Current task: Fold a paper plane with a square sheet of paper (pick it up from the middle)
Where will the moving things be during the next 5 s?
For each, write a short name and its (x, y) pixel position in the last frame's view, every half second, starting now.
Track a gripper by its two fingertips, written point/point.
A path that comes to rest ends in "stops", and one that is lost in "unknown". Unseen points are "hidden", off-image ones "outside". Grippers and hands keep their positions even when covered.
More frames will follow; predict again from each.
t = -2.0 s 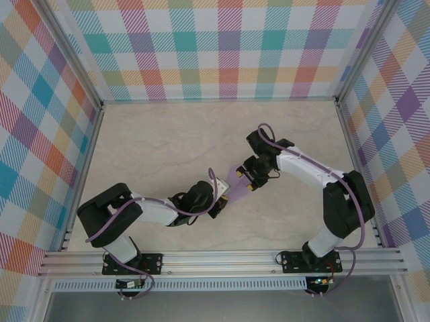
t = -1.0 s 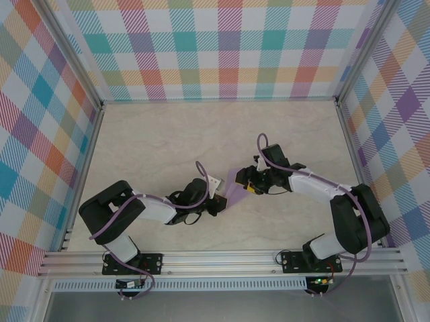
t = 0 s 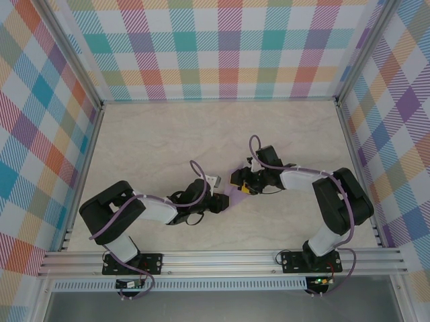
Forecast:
purple folded paper: (239, 186) (240, 183) (241, 180) (243, 187) (247, 190) (247, 190) (252, 191) (257, 193) stops
robot's left gripper: (223, 198)/(229, 200) (223, 190)/(224, 191) (226, 185)/(228, 186) (232, 195)/(233, 196) (231, 196)/(237, 200) (233, 194)/(238, 198) (239, 197)/(239, 197) (247, 199)/(247, 199) (251, 202)/(251, 202) (254, 204)/(254, 204) (254, 204)/(255, 205)
robot's right gripper: (230, 183)/(238, 188) (235, 178)/(244, 182) (243, 179)/(253, 184) (242, 188)/(250, 193) (240, 189)/(248, 194) (240, 188)/(248, 192) (244, 187)/(252, 191) (253, 187)/(261, 193) (258, 188)/(266, 194) (259, 191)/(267, 197) (258, 192)/(265, 198)

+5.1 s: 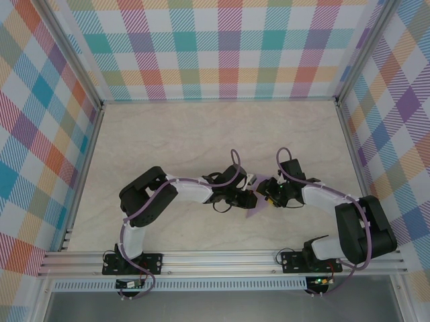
robot's left gripper: (254, 204)/(256, 204) (244, 198)/(249, 198) (250, 195)/(254, 196) (253, 200)/(254, 200) (252, 201)/(253, 201) (251, 201)/(252, 201) (251, 201)/(252, 201) (249, 201)/(250, 201) (249, 199)/(252, 199) (250, 196)/(252, 196) (246, 195)/(249, 195)

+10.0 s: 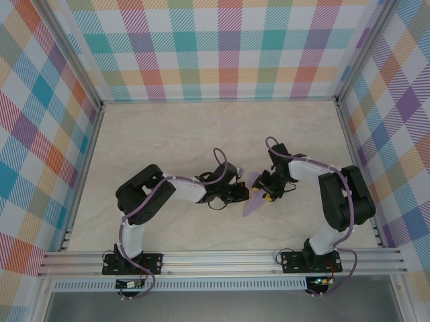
robot's right gripper: (255, 193)/(264, 199) (257, 185)/(266, 191) (253, 190)/(253, 190) (253, 194)/(254, 194) (254, 194)/(254, 194) (254, 194)/(254, 194) (254, 194)/(254, 194) (257, 194)/(257, 194) (269, 185)/(269, 185) (258, 190)/(258, 190) (262, 187)/(262, 187)

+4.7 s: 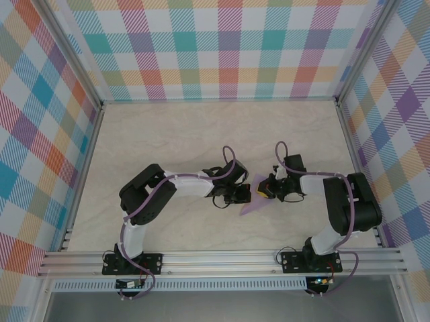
robot's left gripper: (248, 202)/(248, 202) (248, 202)/(248, 202) (248, 202)/(248, 202) (248, 202)/(248, 202) (248, 202)/(248, 202) (249, 201)/(250, 201) (249, 207)/(251, 207) (246, 212)/(248, 211) (245, 213)/(247, 212) (242, 216)/(243, 216) (240, 216)/(240, 216)
robot's right gripper: (257, 191)/(257, 191) (264, 185)/(264, 185) (271, 181)/(271, 181) (278, 172)/(278, 172) (258, 188)/(258, 188) (257, 191)/(257, 191) stops

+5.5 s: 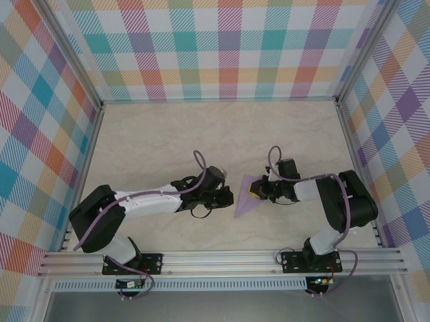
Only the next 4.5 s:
purple folded paper: (250, 195) (239, 190) stops
robot's left gripper: (231, 200)/(232, 200) (234, 199)/(235, 199) (235, 201)/(235, 201) (230, 207)/(230, 207) (231, 204)/(231, 204) (232, 207)/(232, 207) (230, 209)/(230, 209) stops
robot's right gripper: (248, 191)/(248, 191) (238, 186)/(238, 186) (238, 186)/(238, 186) (238, 186)/(238, 186) (238, 186)/(238, 186) (238, 185)/(238, 185) (233, 195)/(233, 195) (234, 197)/(234, 197) (240, 185)/(240, 185) (232, 193)/(232, 193)

